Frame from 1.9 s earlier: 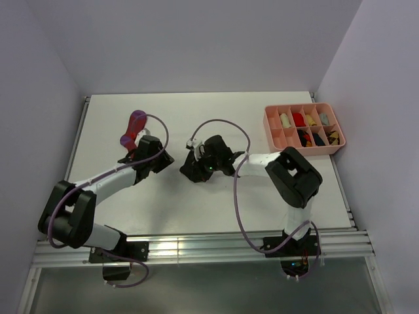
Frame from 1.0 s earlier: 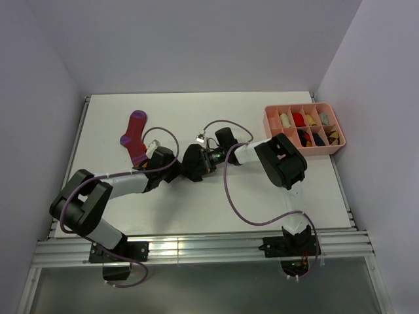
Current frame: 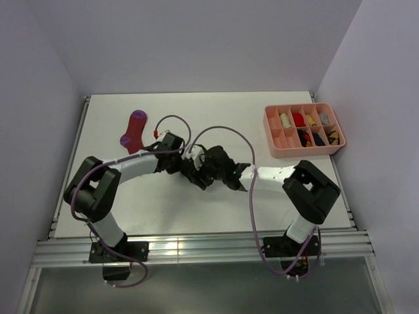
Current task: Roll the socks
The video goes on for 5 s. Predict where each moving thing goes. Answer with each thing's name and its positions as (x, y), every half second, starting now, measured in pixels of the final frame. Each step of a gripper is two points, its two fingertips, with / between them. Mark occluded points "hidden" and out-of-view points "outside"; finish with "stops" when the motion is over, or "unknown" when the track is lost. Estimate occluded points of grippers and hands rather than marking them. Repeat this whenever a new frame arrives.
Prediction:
robot's left gripper: (182, 168)/(182, 168) (182, 169)/(182, 169) (182, 169)/(182, 169) (175, 170)/(181, 167) (167, 171)/(176, 165) (173, 173)/(181, 167) (174, 176)/(182, 170) (182, 153)/(185, 151) (187, 160)/(189, 159) stops
robot's right gripper: (192, 182)/(199, 171) (188, 187)/(193, 175) (190, 178)/(190, 176) (189, 179)/(189, 179) (190, 181)/(190, 181) (191, 181)/(191, 181) (192, 179)/(192, 179) (193, 179)/(193, 179) (192, 177)/(192, 177) (191, 178)/(191, 178) (190, 181)/(190, 181)

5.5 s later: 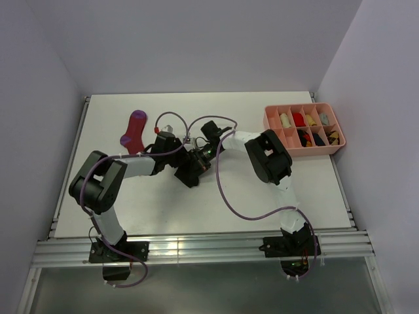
robot's left gripper: (187, 161)/(193, 158) (175, 151)/(184, 144) (172, 177)/(178, 170) (173, 178)/(177, 173) (177, 174)/(179, 172) (180, 170)/(182, 168) (181, 169)/(183, 168) (181, 169)/(183, 168) (169, 176)/(181, 165) (167, 180)/(176, 169) (169, 180)/(177, 171)
robot's right gripper: (190, 181)/(190, 181) (190, 181)/(190, 181) (189, 181)/(189, 181) (188, 181)/(188, 181) (188, 180)/(190, 179) (195, 178)/(205, 167) (184, 184)/(192, 171) (187, 178)/(189, 175) (188, 176)/(188, 176) (183, 181)/(183, 181) (182, 183)/(182, 183)

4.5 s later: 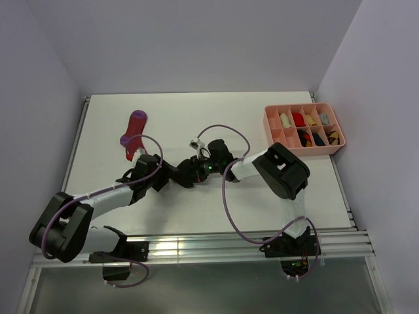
robot's left gripper: (168, 180)/(177, 169) (169, 180)/(177, 171) (172, 176)/(174, 174) (174, 169)/(174, 169) (175, 169)/(175, 169) (175, 169)/(175, 169) (175, 168)/(175, 168) (167, 171)/(176, 163) (170, 171)/(178, 163) (176, 174)/(182, 168) (183, 169)/(184, 168)
robot's right gripper: (183, 182)/(183, 182) (182, 183)/(182, 183) (182, 182)/(182, 182) (184, 177)/(191, 173) (180, 179)/(187, 171) (176, 186)/(182, 176) (179, 178)/(179, 178) (185, 175)/(185, 175) (188, 177)/(188, 177) (189, 176)/(189, 176) (192, 173)/(196, 172)

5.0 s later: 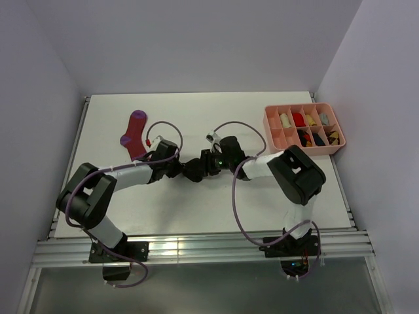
robot's left gripper: (183, 169)/(184, 168) (182, 169)/(184, 168) (182, 169)/(184, 168) (181, 168)/(183, 166) (171, 169)/(182, 161) (172, 175)/(181, 168) (181, 170)/(182, 170) (182, 170)/(182, 170) (182, 169)/(182, 169) (177, 170)/(185, 166) (172, 170)/(183, 163)
robot's right gripper: (192, 173)/(197, 172) (192, 175)/(199, 169) (186, 181)/(192, 173) (189, 175)/(189, 175) (189, 176)/(189, 176) (188, 178)/(188, 178) (189, 177)/(192, 176) (186, 181)/(192, 173) (186, 186)/(190, 179) (189, 181)/(189, 181) (192, 179)/(192, 179)

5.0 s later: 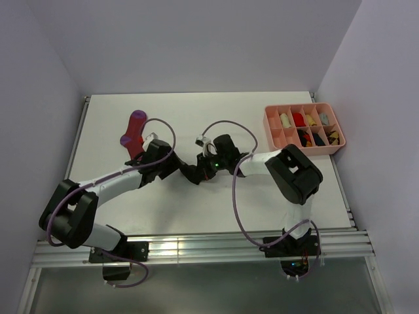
black sock: (191, 173) (194, 174) (196, 172) (196, 170) (194, 169) (194, 169) (192, 169) (200, 170) (219, 152) (255, 126) (267, 118)
robot's left gripper: (172, 170)/(183, 163) (179, 173)/(188, 166) (189, 167)/(190, 167) (191, 166)/(191, 166) (192, 168)/(192, 168) (192, 168)/(192, 168) (191, 167)/(191, 167) (168, 152)/(182, 143) (116, 128)/(130, 113) (87, 148)/(105, 131) (84, 152)/(103, 136)
robot's right gripper: (192, 179)/(192, 179) (192, 178)/(192, 178) (195, 176)/(195, 176) (192, 168)/(200, 161) (194, 184)/(202, 173) (191, 179)/(197, 171) (194, 174)/(194, 174) (201, 170)/(201, 170) (219, 154)/(219, 154) (260, 119)/(261, 119) (278, 112)/(278, 112)

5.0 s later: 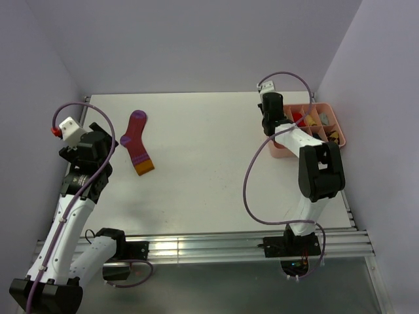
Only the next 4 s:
robot's left gripper: (84, 153)/(103, 136) (84, 153)/(103, 137) (84, 153)/(103, 137) (85, 154)/(104, 138) (85, 154)/(104, 138) (86, 154)/(105, 138) (74, 153)/(95, 134) (33, 165)/(55, 143) (32, 184)/(52, 160)
robot's right gripper: (277, 113)/(277, 112) (275, 117)/(275, 117) (275, 116)/(275, 116) (272, 121)/(272, 121) (272, 123)/(276, 123) (276, 110)/(287, 110) (310, 79)/(338, 85) (339, 133)/(371, 143) (334, 150)/(365, 156)

